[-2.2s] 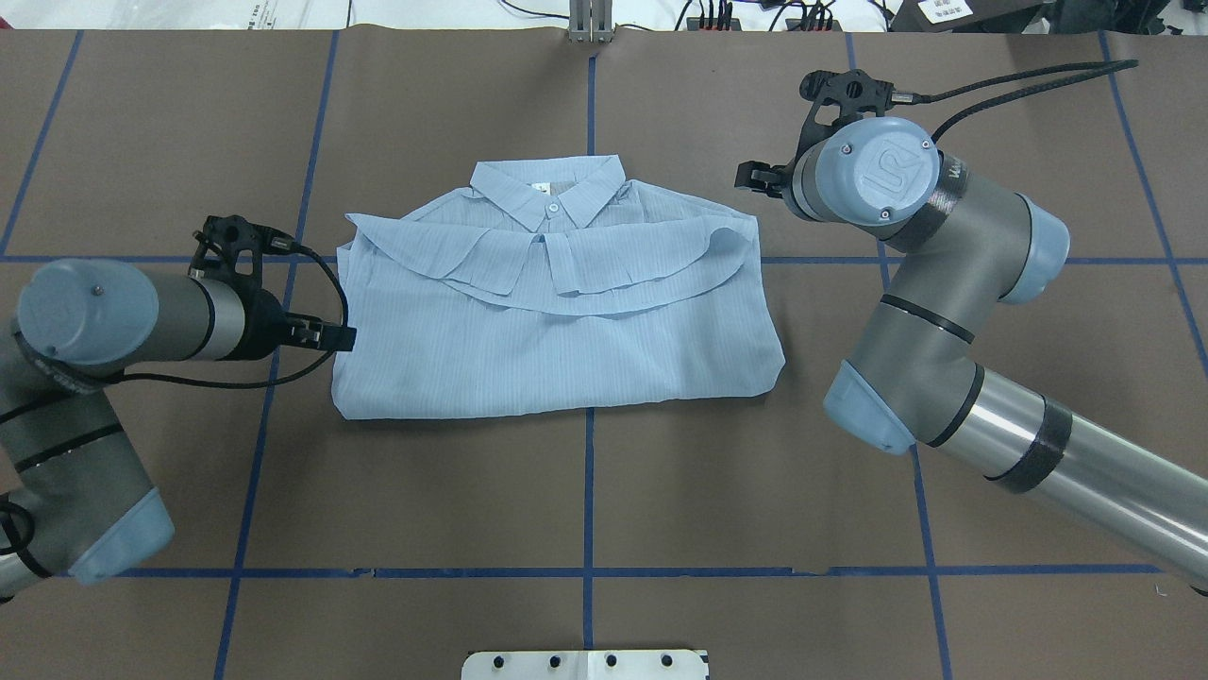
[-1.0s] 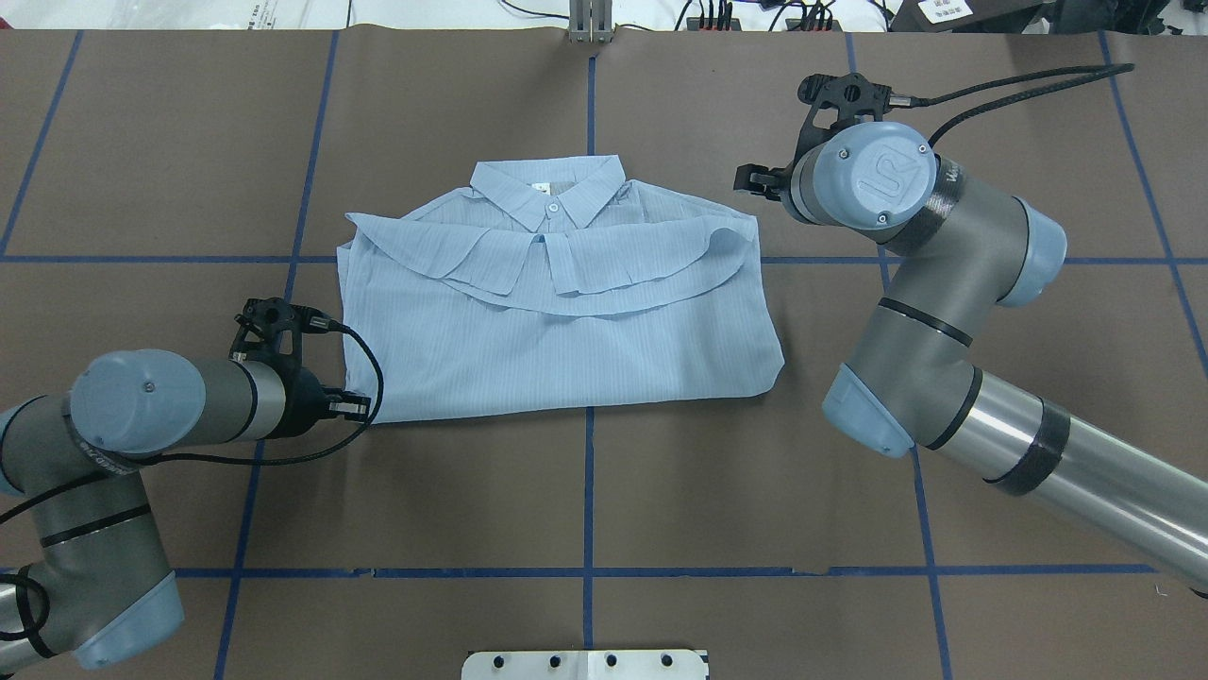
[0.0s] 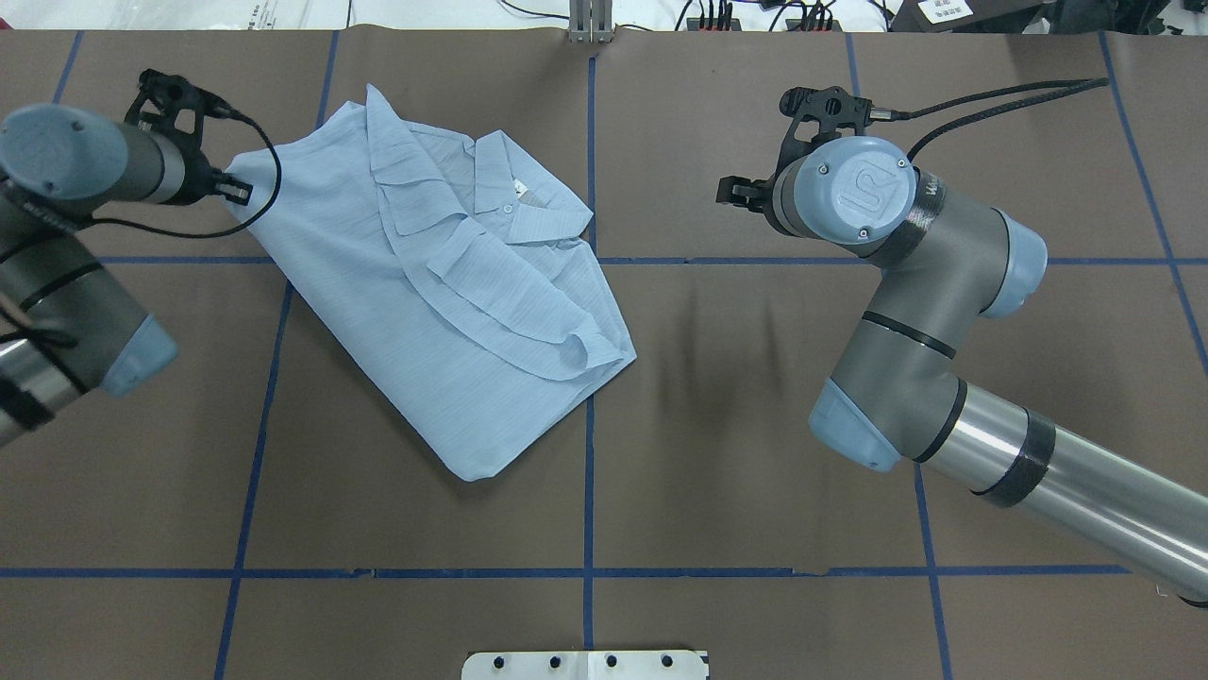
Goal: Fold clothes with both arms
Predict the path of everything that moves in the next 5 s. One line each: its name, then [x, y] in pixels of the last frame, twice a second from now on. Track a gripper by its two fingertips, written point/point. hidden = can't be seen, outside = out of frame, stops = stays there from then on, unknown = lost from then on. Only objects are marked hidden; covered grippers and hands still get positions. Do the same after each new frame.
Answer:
light blue shirt: [438, 281] [429, 268] [421, 255] [417, 249] [417, 249] [417, 249] [427, 252] [467, 265] [508, 277] [549, 290] [576, 297]
robot's left gripper: [235, 186]/[236, 186] [266, 99]/[267, 99] [242, 80]/[276, 97] [214, 82]/[277, 114] stops
robot's right gripper: [741, 197]/[811, 210] [730, 199]/[800, 212] [659, 181]/[726, 204] [562, 158]/[618, 197] [543, 177]/[590, 216] [550, 197]/[590, 231] [547, 210]/[581, 238] [558, 221]/[560, 223] [615, 246]/[617, 247] [708, 297]/[710, 299] [719, 278]/[755, 297]

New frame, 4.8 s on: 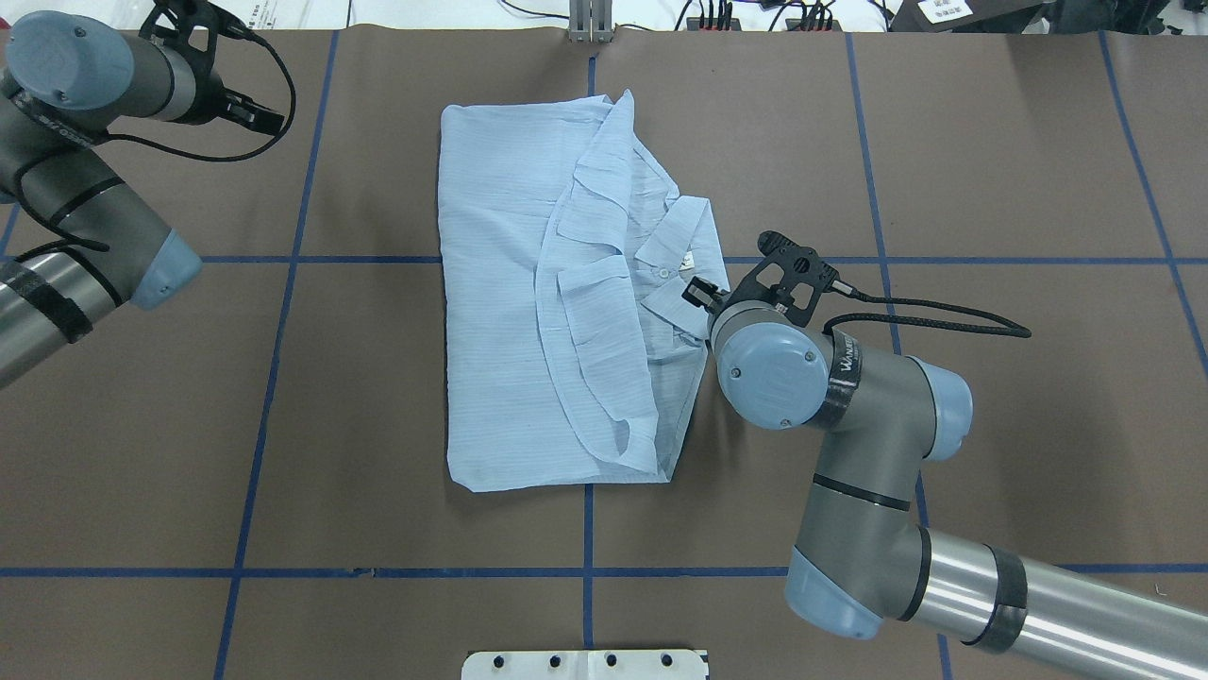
robot's left gripper: [215, 89]/[278, 120] [226, 96]/[287, 127] [225, 100]/[286, 131] [225, 100]/[285, 131] [225, 100]/[286, 131] [225, 100]/[285, 131] [225, 100]/[285, 131] [224, 99]/[285, 130] [218, 103]/[279, 134] [215, 106]/[276, 137] [246, 128]/[305, 151]
robot's right gripper: [722, 296]/[740, 307] [684, 243]/[752, 268] [570, 214]/[638, 230] [528, 244]/[593, 246] [524, 261]/[586, 259] [534, 274]/[595, 270] [553, 276]/[612, 266] [603, 249]/[660, 226] [728, 254]/[786, 225] [796, 245]/[860, 212] [756, 245]/[830, 227]

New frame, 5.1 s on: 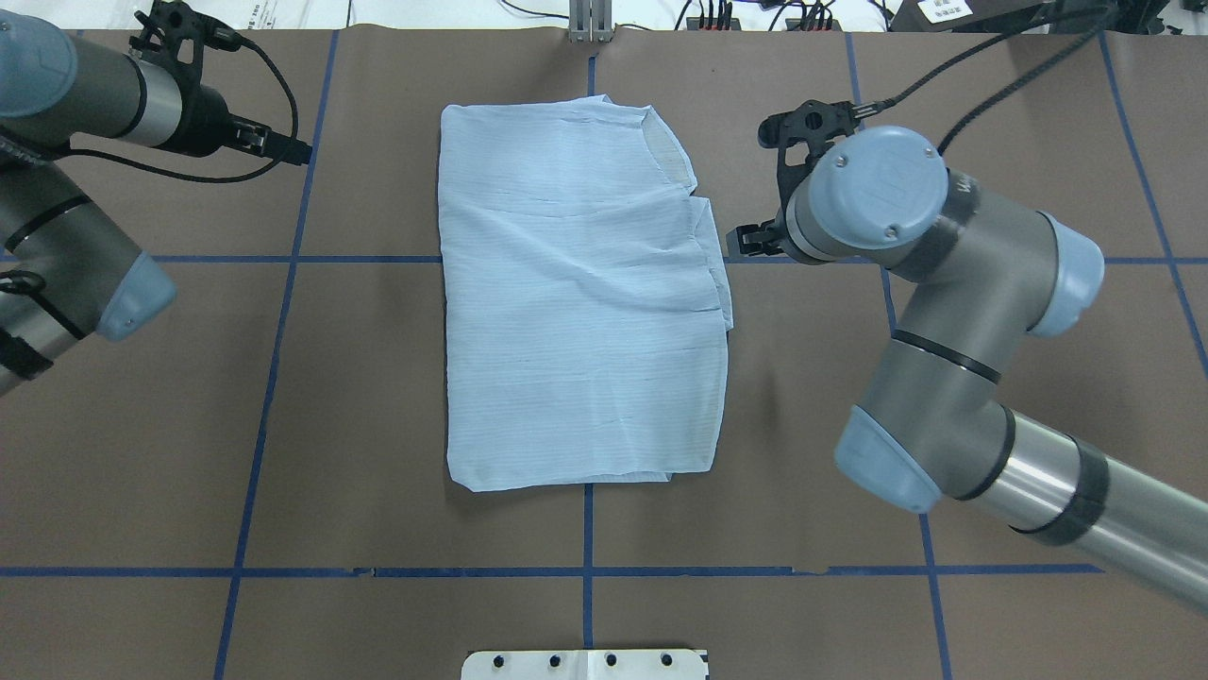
robot's left gripper: [254, 139]/[313, 161] [341, 272]/[400, 282] [421, 401]/[478, 400] [446, 425]/[486, 425] [446, 443]/[488, 443] [453, 461]/[494, 462] [454, 464]/[492, 466] [464, 471]/[486, 471] [480, 475]/[481, 475] stops
robot's right gripper: [753, 248]/[829, 234] [750, 272]/[820, 285] [754, 279]/[822, 295] [753, 281]/[821, 297] [752, 282]/[820, 298] [749, 285]/[817, 300] [747, 287]/[815, 302] [744, 291]/[812, 306] [712, 306]/[777, 332] [656, 362]/[712, 404] [647, 417]/[700, 464]

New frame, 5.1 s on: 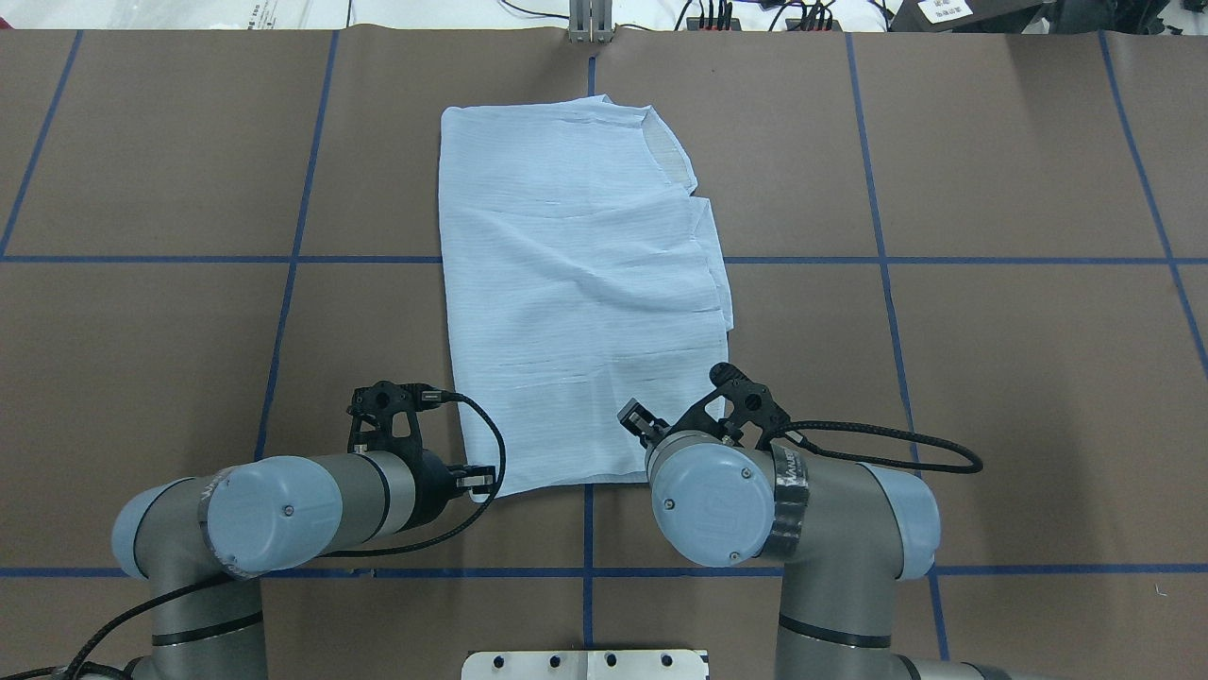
light blue shirt: [581, 297] [581, 297] [581, 297] [581, 297] [581, 298] [581, 301] [579, 334] [576, 386] [574, 365] [572, 348] [570, 331]
robot's left gripper: [483, 474]/[484, 474] [484, 474]/[484, 474] [484, 473]/[485, 473] [484, 472]/[485, 472] [484, 471]/[485, 471] [486, 469]/[487, 469] [479, 486]/[480, 486] [447, 515]/[448, 515] [464, 439]/[466, 439] [446, 297]/[448, 297] [452, 224]/[453, 224]
robot's right gripper: [646, 422]/[699, 469] [633, 437]/[683, 484] [623, 439]/[671, 485] [619, 439]/[660, 481] [629, 450]/[635, 457] [629, 447]/[630, 448] [649, 453]/[650, 454] [662, 464]/[663, 466] [615, 382]/[617, 383] [608, 287]/[610, 288] [583, 230]/[584, 230]

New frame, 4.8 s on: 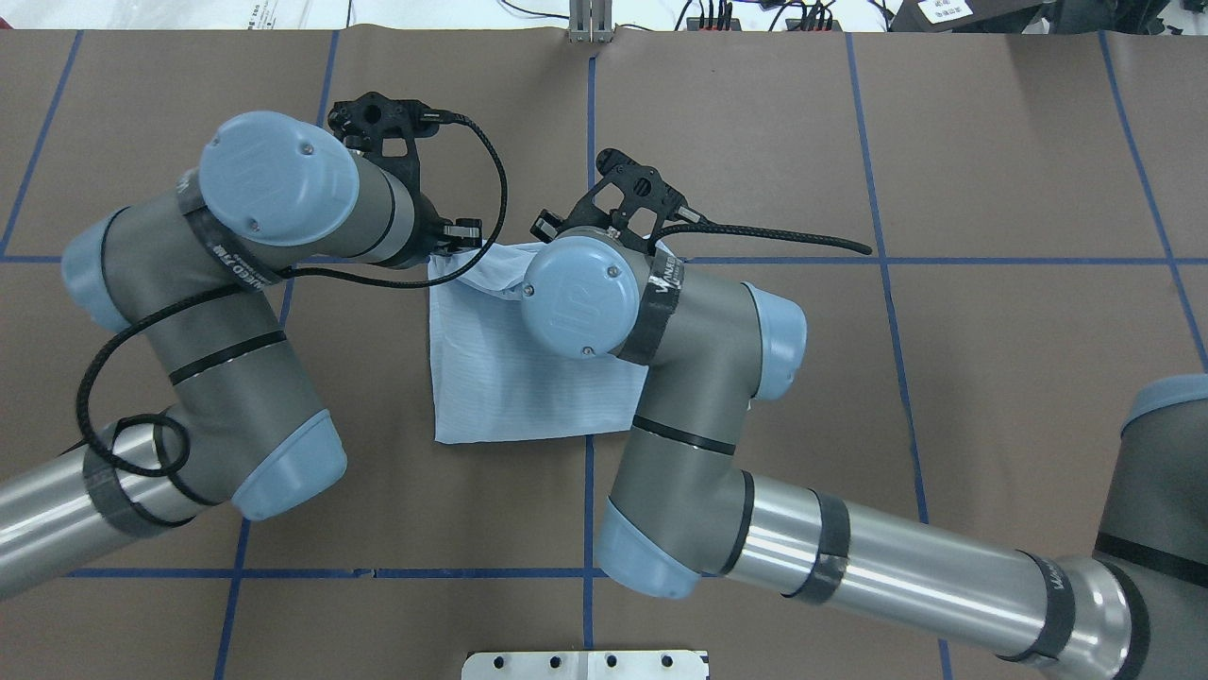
light blue shirt: [572, 338] [568, 323] [568, 321] [566, 316] [564, 312] [564, 312] [564, 312] [564, 312] [564, 312] [555, 317] [549, 321]
robot's left gripper: [448, 245]/[449, 245] [451, 217]/[452, 217] [445, 221]/[447, 221] [411, 210]/[462, 218] [400, 224]/[467, 235] [421, 274]/[486, 288] [433, 301]/[488, 314] [434, 311]/[464, 318] [448, 317]/[448, 317] [422, 328]/[422, 328] [416, 346]/[417, 346]
robot's right gripper: [592, 245]/[593, 246] [579, 228]/[580, 228] [581, 232]/[582, 233] [568, 202]/[603, 217] [606, 205]/[672, 227] [625, 215]/[692, 236] stops

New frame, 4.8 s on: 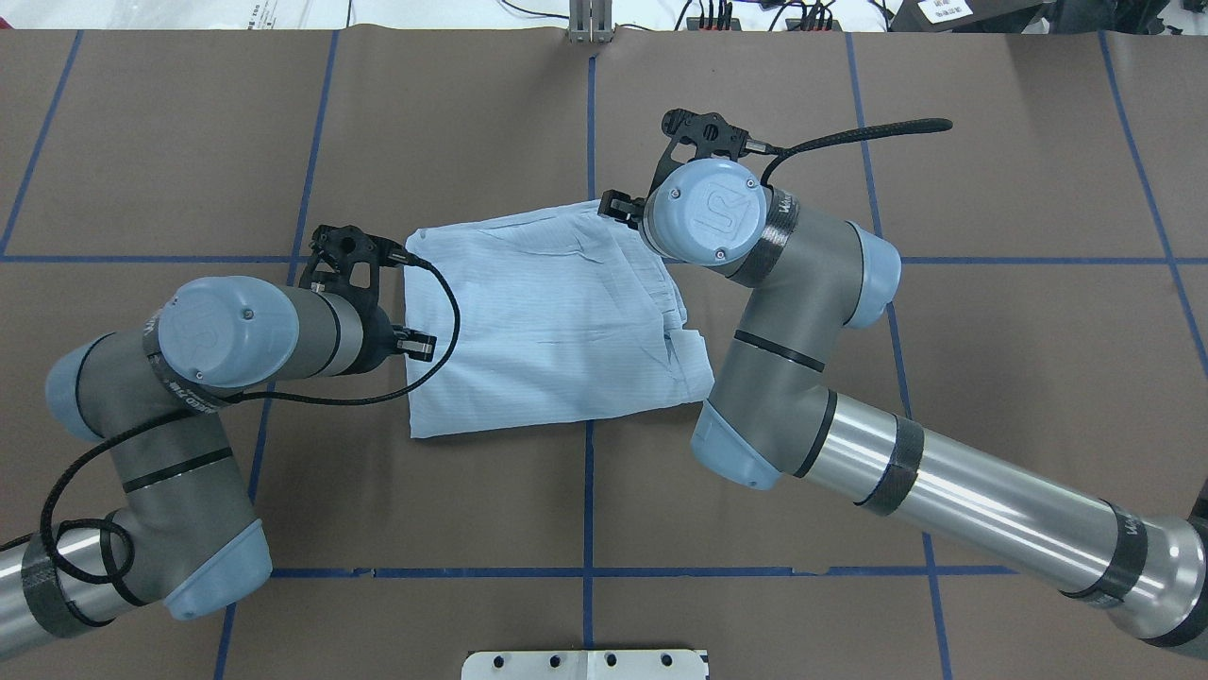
robot's left gripper: [416, 338]/[416, 338] [403, 348]/[431, 356] [382, 348]/[448, 367] [383, 348]/[449, 367] [383, 348]/[450, 367] [383, 348]/[450, 367] [372, 339]/[440, 360] [233, 242]/[304, 280] outside/[13, 212] outside outside
robot's right gripper: [626, 215]/[693, 236] [631, 225]/[698, 245] [633, 308]/[700, 326] [634, 386]/[702, 401] [638, 396]/[706, 410] [643, 360]/[714, 372] [718, 268]/[797, 274] [935, 185]/[1018, 174] outside outside outside

